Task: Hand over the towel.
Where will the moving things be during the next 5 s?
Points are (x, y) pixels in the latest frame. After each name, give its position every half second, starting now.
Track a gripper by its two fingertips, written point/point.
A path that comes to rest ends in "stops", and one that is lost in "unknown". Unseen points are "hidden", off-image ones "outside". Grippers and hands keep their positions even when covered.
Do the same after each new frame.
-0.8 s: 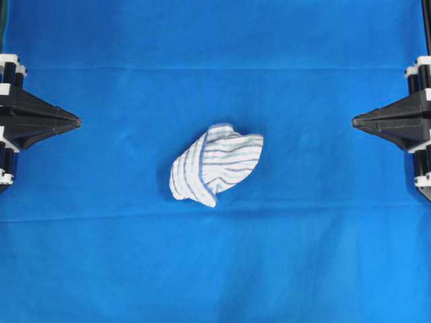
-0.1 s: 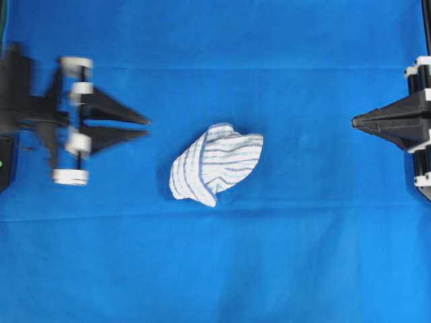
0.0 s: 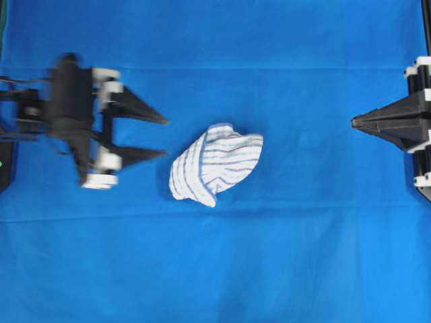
white towel with blue stripes: (215, 163) (215, 163) (217, 164) (230, 139) (224, 126) (218, 120) (217, 120) (206, 119) (202, 121) (201, 124) (228, 126)
robot's left gripper: (166, 117)/(165, 150) (200, 145)/(200, 190) (204, 166)/(203, 175) (208, 138)/(208, 149) (180, 118)/(179, 130) (180, 117)/(179, 130) (180, 118)/(179, 130) (180, 118)/(179, 130) (180, 118)/(179, 131) (181, 102)/(178, 145) (135, 86)/(130, 152)
robot's right gripper: (349, 140)/(348, 123) (348, 140)/(346, 123) (346, 139)/(345, 122) (346, 138)/(345, 122) (344, 139)/(343, 122) (334, 138)/(332, 121) (269, 161)/(265, 96) (201, 165)/(199, 101) (196, 142)/(196, 121) (196, 142)/(196, 121) (230, 142)/(229, 121)

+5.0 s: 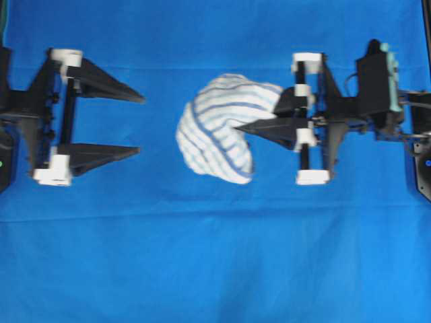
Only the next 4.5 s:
white towel with blue stripes: (227, 126) (253, 128) (237, 124) (235, 126) stops
robot's left gripper: (139, 86)/(134, 152) (118, 86)/(111, 152) (117, 86)/(111, 152) (118, 87)/(112, 153) (118, 88)/(112, 153) (118, 88)/(112, 153) (118, 87)/(112, 153) (77, 83)/(70, 147) (32, 103)/(24, 160) (40, 112)/(33, 165)
robot's right gripper: (227, 142)/(226, 121) (253, 144)/(252, 124) (235, 138)/(236, 122) (230, 149)/(232, 135) (229, 160)/(233, 124) (229, 145)/(234, 96) (272, 123)/(276, 64) (304, 123)/(308, 62) (368, 147)/(369, 93) (360, 151)/(362, 102)

